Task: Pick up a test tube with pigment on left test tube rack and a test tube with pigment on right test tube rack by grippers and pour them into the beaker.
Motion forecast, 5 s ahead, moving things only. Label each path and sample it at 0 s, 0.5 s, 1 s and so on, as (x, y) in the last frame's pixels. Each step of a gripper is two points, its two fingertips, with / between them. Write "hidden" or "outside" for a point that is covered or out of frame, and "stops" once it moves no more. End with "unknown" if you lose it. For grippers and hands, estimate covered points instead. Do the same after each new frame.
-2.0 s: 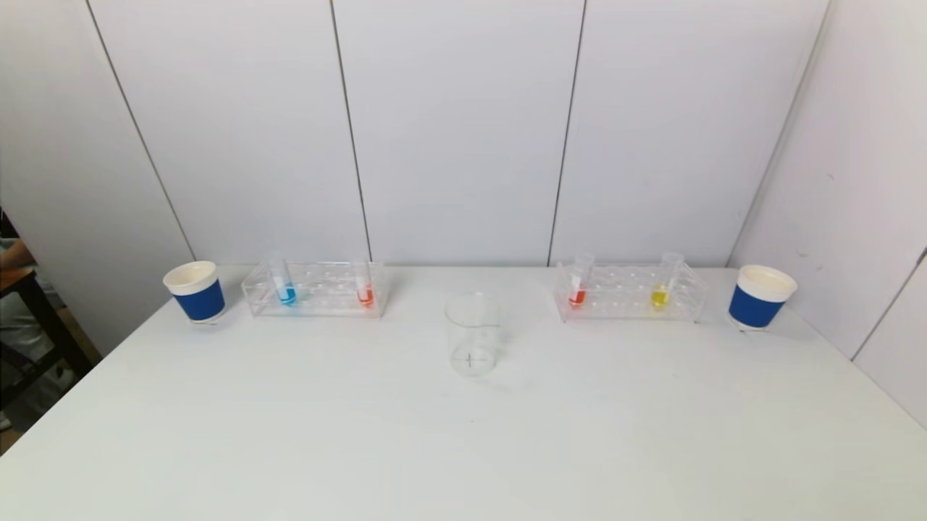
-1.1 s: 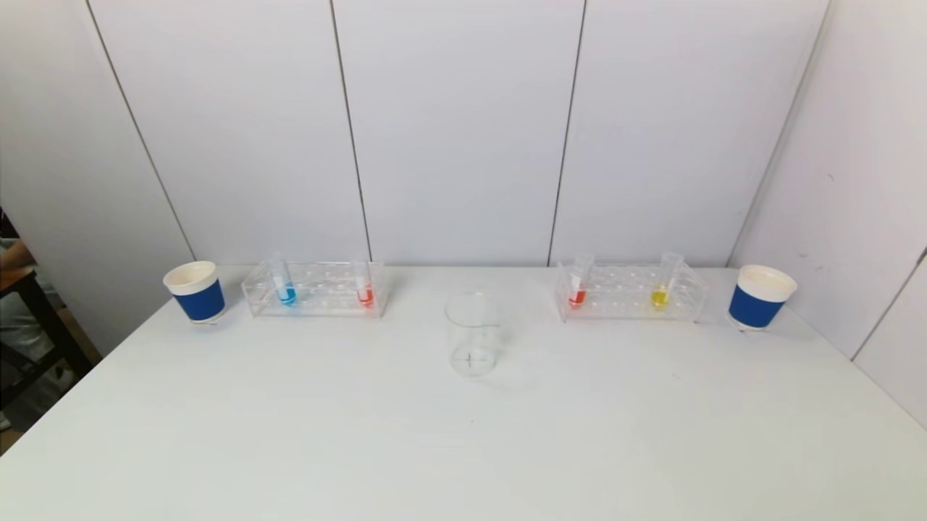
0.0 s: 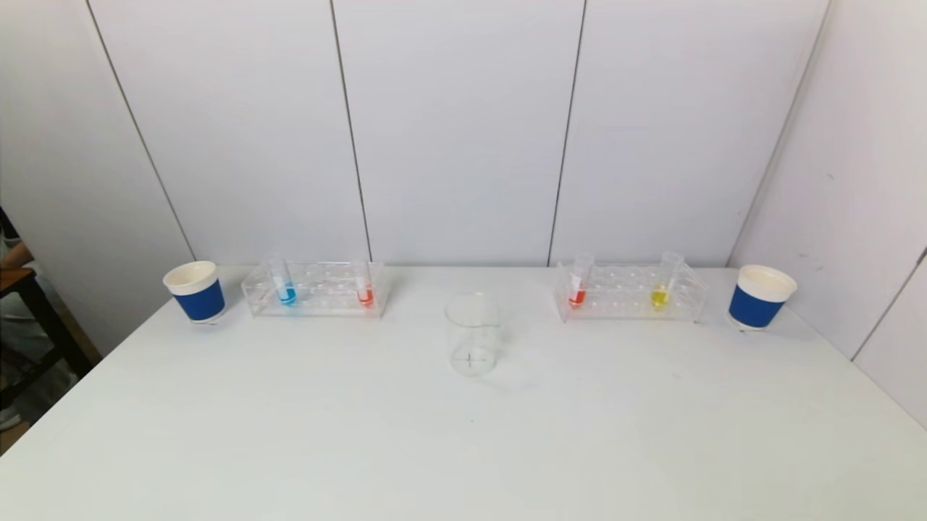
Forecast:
robot's right gripper: outside outside outside outside outside outside outside outside (777, 166)/(862, 161) (692, 181)/(763, 177) (639, 222)/(702, 214)

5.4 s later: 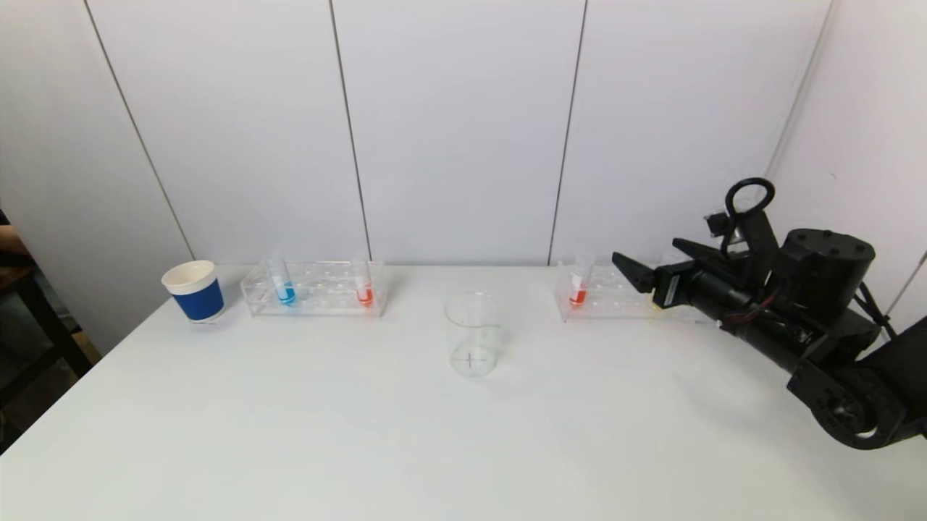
robot's right gripper: (622, 250)/(681, 241) (601, 276)/(656, 266) (589, 272)/(643, 262) (577, 273)/(629, 263) (571, 272)/(622, 262) (569, 268)/(620, 259) (567, 265)/(618, 256) (565, 265)/(615, 256) (565, 265)/(615, 256) (577, 264)/(603, 260) (584, 262)/(597, 260)

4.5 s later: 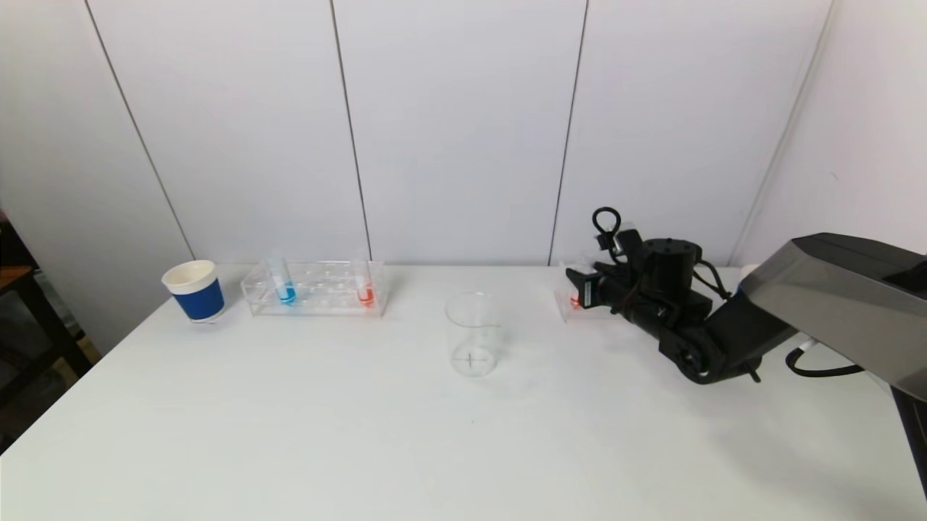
test tube with red liquid: (581, 281) (581, 279) (583, 275) (585, 268) (589, 260) (600, 247) (610, 234) (628, 216) (651, 200) (671, 191) (682, 185)
robot's right gripper: (578, 264)/(602, 260) (584, 262)/(597, 259) (586, 257)/(599, 255) (587, 251)/(600, 249) (589, 243)/(603, 241) (595, 233)/(608, 231) (604, 218)/(618, 216) (624, 197)/(639, 195) (645, 176)/(662, 174) (669, 166)/(687, 164) (672, 161)/(691, 156)

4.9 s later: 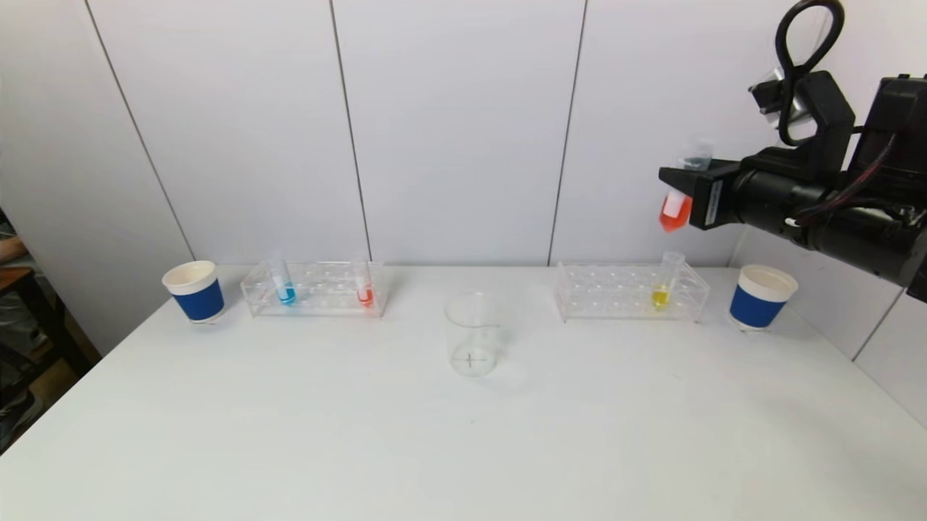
test tube with red liquid: (685, 185) (664, 186) (626, 201) (599, 219) (573, 237) (556, 248) (546, 253) (539, 253) (528, 256) (517, 260) (505, 263)
robot's right gripper: (673, 162)/(692, 158) (649, 163)/(668, 157) (610, 182)/(628, 174) (580, 199)/(596, 189) (554, 221)/(568, 209) (538, 244)/(549, 230) (528, 238)/(538, 223) (521, 236)/(530, 220) (512, 235)/(520, 219) (489, 247)/(497, 231) (487, 253)/(495, 236)

